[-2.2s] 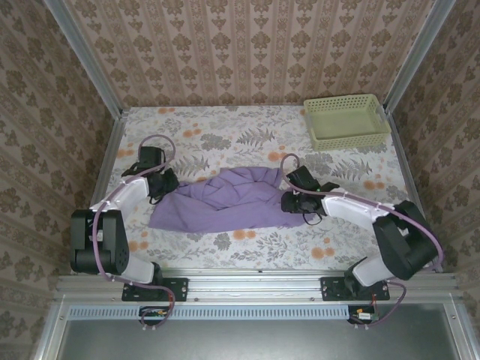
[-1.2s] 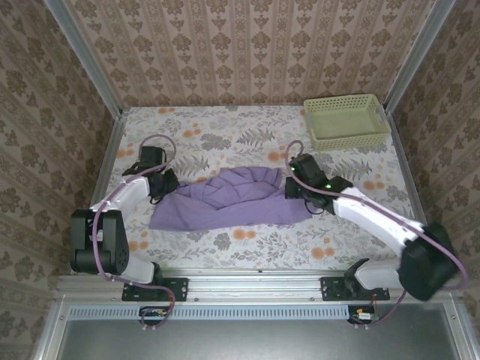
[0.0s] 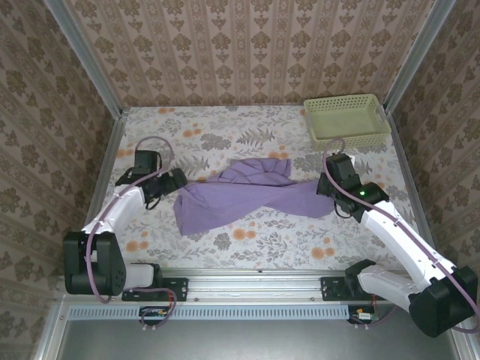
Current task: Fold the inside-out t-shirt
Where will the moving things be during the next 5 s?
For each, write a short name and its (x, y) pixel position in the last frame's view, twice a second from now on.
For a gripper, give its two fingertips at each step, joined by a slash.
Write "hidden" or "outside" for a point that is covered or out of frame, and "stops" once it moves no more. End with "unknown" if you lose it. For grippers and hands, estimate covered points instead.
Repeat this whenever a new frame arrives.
robot's left gripper: (158, 192)/(181, 180) (161, 195)/(177, 187) (182, 208)/(192, 204) (183, 195)/(194, 192) (187, 194)/(195, 193) (189, 195)/(189, 195) (179, 187)/(179, 187) (187, 203)/(192, 202) (187, 203)/(193, 202) (188, 207)/(191, 206) (188, 207)/(188, 207)

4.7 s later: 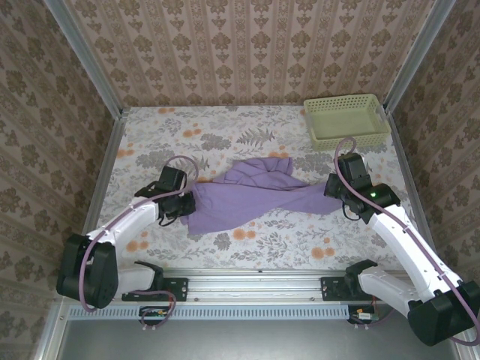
purple t-shirt: (250, 194) (250, 189) (250, 183) (258, 205) (237, 132) (245, 99) (235, 160) (247, 179) (248, 181) (236, 158) (235, 129)
robot's left gripper: (189, 207)/(190, 207) (183, 203)/(183, 203) (134, 171)/(134, 171) (161, 162)/(161, 162) (132, 87)/(132, 87) (112, 108)/(112, 108) (169, 213)/(169, 213) (151, 197)/(151, 197) (137, 185)/(137, 185) (149, 130)/(149, 130) (69, 49)/(69, 49)
robot's right gripper: (338, 182)/(338, 182) (341, 181)/(342, 182) (372, 156)/(373, 156) (334, 152)/(335, 152) (322, 62)/(323, 62) (333, 61)/(334, 61) (316, 192)/(317, 192) (328, 179)/(329, 179) (341, 165)/(342, 165) (306, 101)/(306, 101) (334, 6)/(335, 6)

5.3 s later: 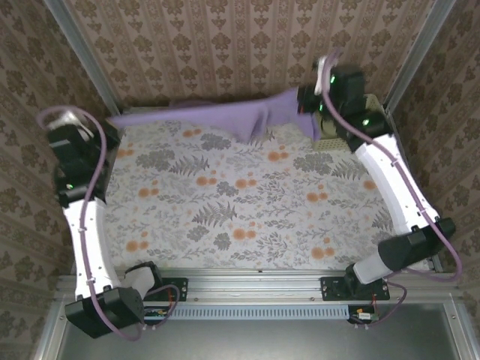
purple t-shirt: (237, 116) (226, 168) (234, 185) (237, 191) (237, 191) (237, 191) (237, 191) (237, 191) (237, 191) (236, 189) (231, 187)
robot's left gripper: (108, 124)/(108, 124) (160, 218)/(160, 218) (158, 238)/(164, 227) (148, 200)/(163, 183) (161, 153)/(175, 143) (170, 147)/(181, 140) (172, 137)/(174, 136) (169, 144)/(174, 141) (174, 144)/(183, 140) (175, 146)/(175, 146) (162, 143)/(162, 143)
robot's right gripper: (302, 88)/(302, 88) (318, 204)/(319, 205) (329, 219)/(336, 224) (310, 171)/(330, 177) (266, 138)/(285, 140) (248, 135)/(266, 136) (262, 140)/(268, 140) (276, 141)/(284, 140) (249, 140)/(264, 138) (274, 145)/(274, 145) (292, 144)/(293, 144)

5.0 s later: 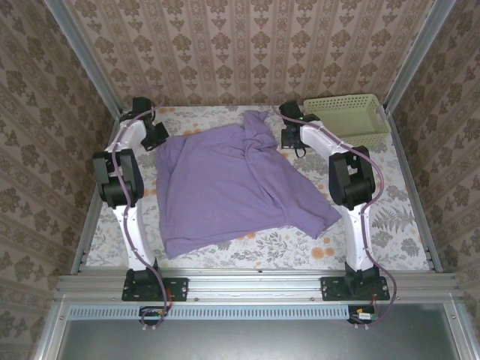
purple t-shirt: (231, 187) (231, 187) (231, 187) (231, 187) (233, 187) (238, 186) (244, 185) (248, 184) stops
robot's left gripper: (162, 142)/(162, 142) (163, 142)/(166, 140) (158, 147)/(164, 145) (163, 150)/(165, 149) (161, 149)/(161, 149) (154, 141)/(154, 141) (161, 142)/(161, 142) (163, 139)/(163, 139) (160, 144)/(166, 140) (166, 142)/(174, 139) (165, 148)/(169, 146)
robot's right gripper: (294, 143)/(294, 143) (255, 138)/(268, 137) (252, 146)/(264, 145) (256, 144)/(260, 144) (273, 146)/(274, 146) (294, 142)/(294, 142) (315, 146)/(316, 147) (327, 145)/(328, 145) (316, 144)/(317, 144) (312, 144)/(313, 144) (312, 144)/(313, 144)

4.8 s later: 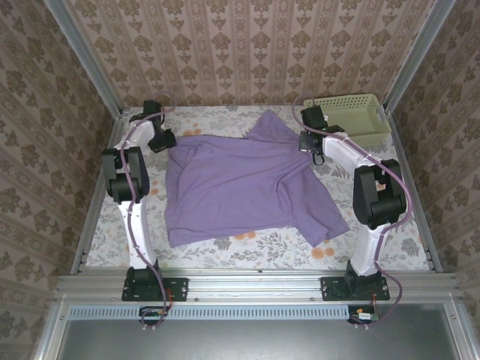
purple t-shirt: (248, 184) (248, 184) (249, 185) (248, 185) (249, 188) (251, 199) (253, 209) (253, 211) (252, 212) (247, 214) (246, 218)
robot's left gripper: (165, 148)/(172, 146) (165, 143)/(166, 143) (149, 143)/(149, 143) (150, 134)/(150, 134) (162, 150)/(162, 150) (160, 169)/(160, 169) (151, 172)/(151, 172) (151, 173)/(151, 173) (145, 168)/(145, 168) (142, 187)/(142, 187) (144, 195)/(144, 195)
robot's right gripper: (312, 144)/(313, 144) (312, 145)/(313, 145) (322, 154)/(322, 154) (317, 159)/(323, 159) (277, 126)/(288, 126) (280, 160)/(291, 162) (284, 159)/(296, 161) (283, 135)/(294, 137) (283, 135)/(284, 135) (292, 161)/(293, 161) (307, 189)/(318, 191)

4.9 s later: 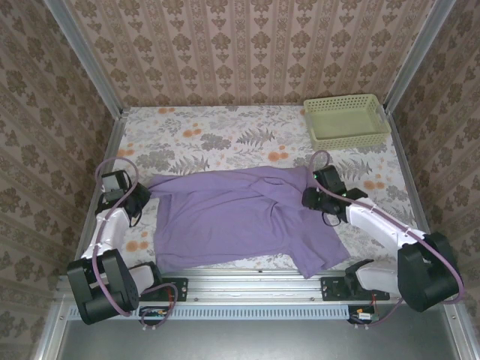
purple t-shirt: (246, 218) (246, 218) (246, 218) (246, 218) (246, 218) (246, 218) (246, 218) (246, 218) (246, 218) (245, 209) (259, 178)
robot's left gripper: (144, 195)/(144, 195) (144, 195)/(144, 195) (146, 195)/(146, 195) (146, 193)/(146, 193) (146, 192)/(146, 192) (146, 191)/(146, 191) (146, 190)/(146, 190) (146, 190)/(146, 190) (146, 190)/(146, 190) (140, 171)/(140, 171) (130, 136)/(130, 136)
robot's right gripper: (307, 198)/(316, 200) (304, 186)/(313, 189) (305, 201)/(310, 202) (303, 203)/(313, 206) (300, 201)/(310, 204) (297, 197)/(307, 204) (296, 201)/(306, 208) (299, 205)/(306, 210) (304, 197)/(305, 197) (308, 143)/(309, 144) (329, 72)/(329, 72)

